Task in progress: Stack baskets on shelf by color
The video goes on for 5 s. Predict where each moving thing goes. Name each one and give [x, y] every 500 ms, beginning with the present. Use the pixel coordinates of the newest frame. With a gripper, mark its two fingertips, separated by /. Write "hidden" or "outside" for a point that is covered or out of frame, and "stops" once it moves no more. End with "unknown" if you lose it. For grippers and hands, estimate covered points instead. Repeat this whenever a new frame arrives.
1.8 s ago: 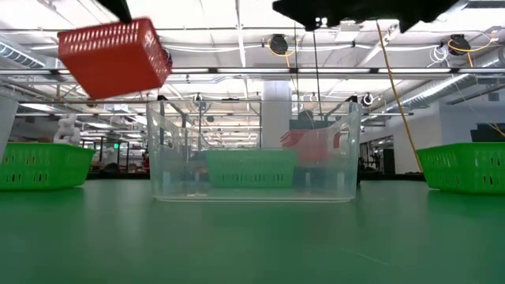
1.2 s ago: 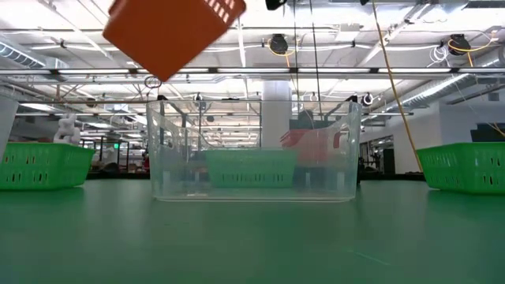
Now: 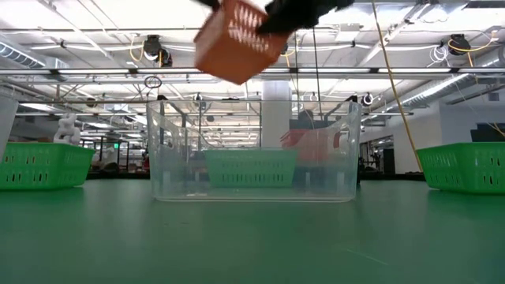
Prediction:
orange slotted basket: [241, 41] [278, 85] [299, 102] [310, 100] [305, 117] [305, 124] [304, 134] [305, 142] stops
robot's left gripper: [219, 12]/[217, 11] [205, 70]/[205, 72] [204, 84]/[207, 84] [216, 72]/[219, 71] [211, 78]/[216, 78] [208, 81]/[213, 81] [207, 83]/[212, 83] [203, 92]/[208, 93] [208, 90]/[212, 90] [212, 87]/[216, 87] [216, 80]/[220, 80]
robot's right gripper: [257, 40]/[256, 40] [292, 101]/[292, 101] [309, 101]/[309, 101] [311, 102]/[311, 102] [309, 117]/[309, 117] [311, 125]/[311, 125] [311, 123]/[310, 122] [308, 92]/[309, 92] [375, 119]/[364, 119] [454, 127]/[435, 130] [474, 163]/[457, 160]

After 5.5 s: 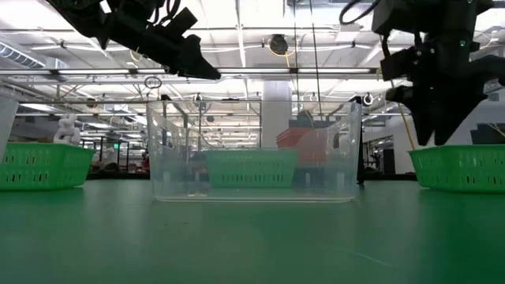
clear plastic bin: [254, 151] [254, 151] [254, 151] [253, 151] [248, 136] [242, 110] [237, 85] [241, 92] [253, 121] [257, 134] [257, 139]
robot's left gripper: [218, 76]/[221, 76] [218, 76]/[221, 76] [219, 76]/[222, 76] [219, 76]/[222, 76] [220, 74]/[223, 74] [195, 36]/[199, 35] [178, 29]/[182, 26] [176, 39]/[180, 38] [175, 42]/[179, 41] stops
robot's right gripper: [430, 153]/[417, 151] [369, 105]/[359, 109] [344, 148]/[326, 143] [336, 128]/[317, 121] [331, 165]/[314, 158] [302, 56]/[302, 56] [247, 55]/[247, 55] [250, 114]/[250, 114] [264, 131]/[264, 131] [265, 135]/[265, 135] [265, 135]/[265, 135]

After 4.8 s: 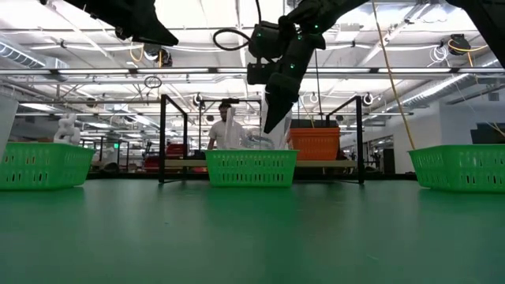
robot's left gripper: [175, 43]/[179, 42] [175, 43]/[179, 42] [160, 85]/[164, 84] [171, 54]/[168, 46] [219, 16]/[220, 4] [228, 38]/[230, 24] [231, 57]/[235, 42] [234, 52]/[238, 37] [236, 61]/[240, 48] stops
robot's right gripper: [265, 135]/[265, 135] [257, 125]/[259, 125] [279, 50]/[279, 54] [371, 12]/[367, 19] outside outside outside outside outside outside outside

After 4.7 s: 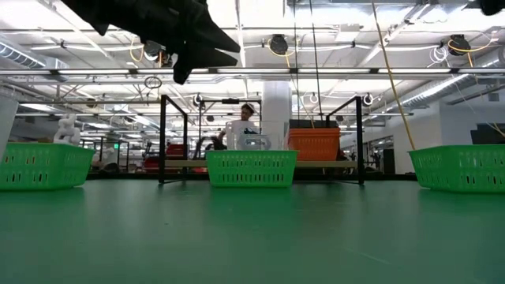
clear plastic bin: hidden hidden hidden hidden hidden hidden hidden hidden [355, 26] [344, 23] [325, 18]
robot's left gripper: [238, 62]/[241, 50] [237, 57]/[236, 44] [216, 70]/[213, 58] [218, 71]/[216, 59] [218, 75]/[220, 63] [221, 71]/[224, 58] [221, 70]/[224, 57] [221, 70]/[225, 57] [221, 31]/[223, 16] outside outside
robot's right gripper: outside outside outside outside outside outside outside outside [434, 75]/[434, 75] [367, 19]/[367, 19] [355, 20]/[355, 20]

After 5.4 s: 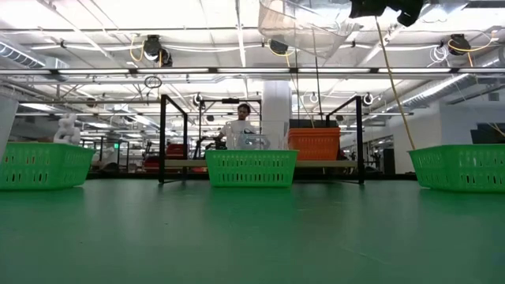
clear plastic bin: [309, 14] [294, 9] [278, 5] [266, 21] [273, 30] [245, 36] [250, 48] [256, 54] [262, 59] [261, 76] [255, 99]
robot's left gripper: outside outside outside outside [244, 15]/[244, 15] [221, 33]/[221, 33] [220, 34]/[220, 34] [226, 30]/[226, 29] [199, 2]/outside outside [183, 11]/[192, 2]
robot's right gripper: [355, 19]/[355, 19] [348, 14]/[348, 14] [323, 0]/[329, 0] outside outside [274, 13]/[266, 10] [288, 52]/[281, 50] [281, 54]/[281, 54] [262, 42]/[262, 42] [257, 73]/[257, 73] [251, 97]/[251, 97]

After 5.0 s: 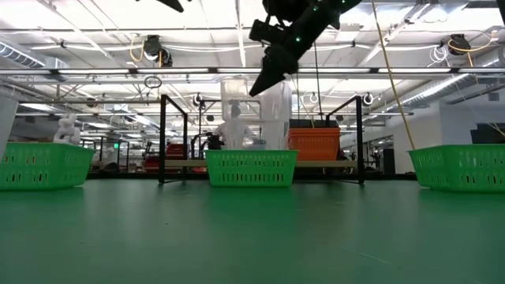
clear plastic bin: [255, 99] [256, 101] [261, 121] [263, 126] [264, 131] stops
robot's left gripper: [183, 11]/[192, 2] [182, 13]/[190, 3] [182, 12]/[191, 3] [183, 12]/[191, 3] [181, 14]/[189, 5] [149, 32]/[157, 25] [89, 23]/[110, 3] outside outside outside outside
robot's right gripper: [251, 97]/[251, 97] [253, 99]/[253, 99] [260, 118]/[260, 118] [262, 119]/[263, 119] [268, 91]/[270, 93] [259, 10]/[259, 22] outside/[253, 6] [251, 5]/[253, 17] outside/[254, 13] outside/[257, 3] outside/[257, 10]

